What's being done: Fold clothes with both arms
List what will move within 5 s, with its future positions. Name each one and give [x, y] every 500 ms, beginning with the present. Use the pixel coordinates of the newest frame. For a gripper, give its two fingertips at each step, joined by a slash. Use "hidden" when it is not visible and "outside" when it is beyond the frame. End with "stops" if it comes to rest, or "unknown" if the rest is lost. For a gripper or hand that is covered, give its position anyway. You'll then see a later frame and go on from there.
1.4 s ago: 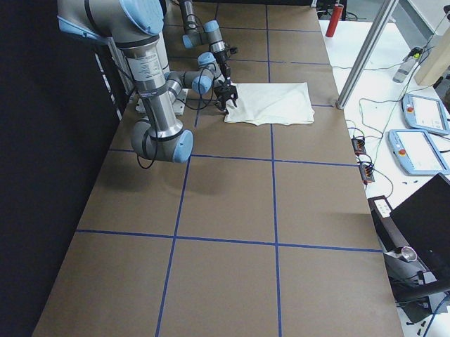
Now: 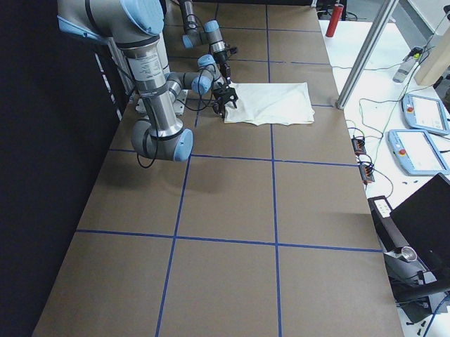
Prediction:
white cloth garment: [269, 103] [270, 103] [270, 103] [265, 102] [251, 100] [240, 99] [243, 100] [246, 102] [249, 103] stops
robot's left gripper: [230, 84]/[230, 84] [230, 84]/[230, 84] [230, 84]/[230, 84] [226, 76]/[226, 76] [216, 52]/[216, 52] [217, 57]/[217, 57] [235, 63]/[235, 64] [254, 67]/[255, 67] [265, 76]/[265, 76] [267, 80]/[267, 80] [266, 80]/[267, 81]
robot's right gripper: [236, 108]/[224, 117] [234, 110]/[228, 114] [233, 110]/[232, 111] [231, 97]/[230, 97] [216, 83]/[215, 83] [217, 86]/[217, 86] [238, 94]/[237, 94] [255, 101]/[254, 101] [265, 109]/[264, 110] [267, 113]/[266, 113] [268, 113]/[266, 115]

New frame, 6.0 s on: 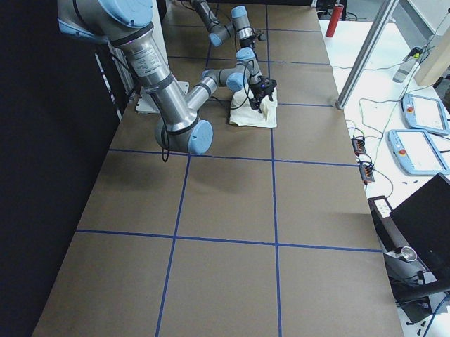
robot's left gripper: [258, 71]/[253, 73] [257, 75]/[248, 75] [256, 77]/[244, 77] [257, 81]/[246, 81] [254, 85]/[247, 85] [251, 85]/[245, 84] [246, 83]/[246, 83] [242, 79]/[242, 79] [238, 77]/[238, 77] stops

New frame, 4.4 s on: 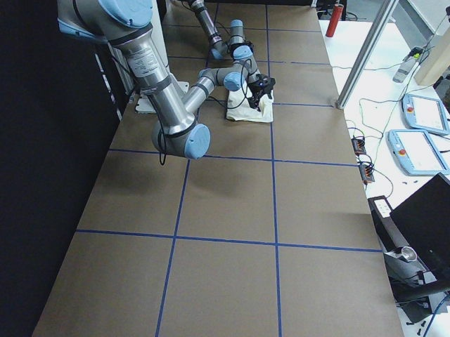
robot's left gripper: [237, 78]/[237, 77] [237, 78]/[237, 78] [237, 79]/[237, 78] [238, 80]/[238, 80] [238, 81]/[238, 81] [236, 79]/[236, 76] [240, 73]/[239, 69] [240, 75]/[240, 72] [235, 81]/[235, 79] stops

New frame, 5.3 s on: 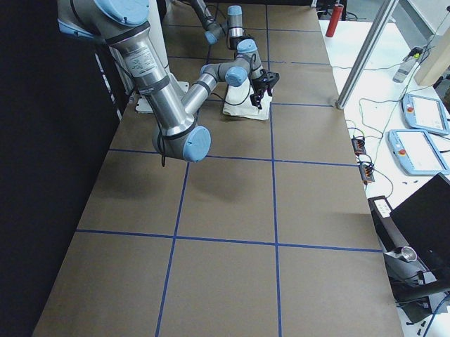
robot's left gripper: [238, 71]/[238, 71] [244, 47]/[242, 51] [264, 11]/[259, 19] outside outside outside stops
robot's right gripper: [270, 97]/[261, 109] [271, 98]/[267, 111] [282, 129]/[285, 145] [264, 183]/[269, 207] [237, 217]/[237, 244] [234, 223]/[234, 250] [237, 220]/[237, 247] [233, 220]/[233, 247] [233, 220]/[233, 247] [241, 217]/[241, 243] [241, 216]/[241, 242]

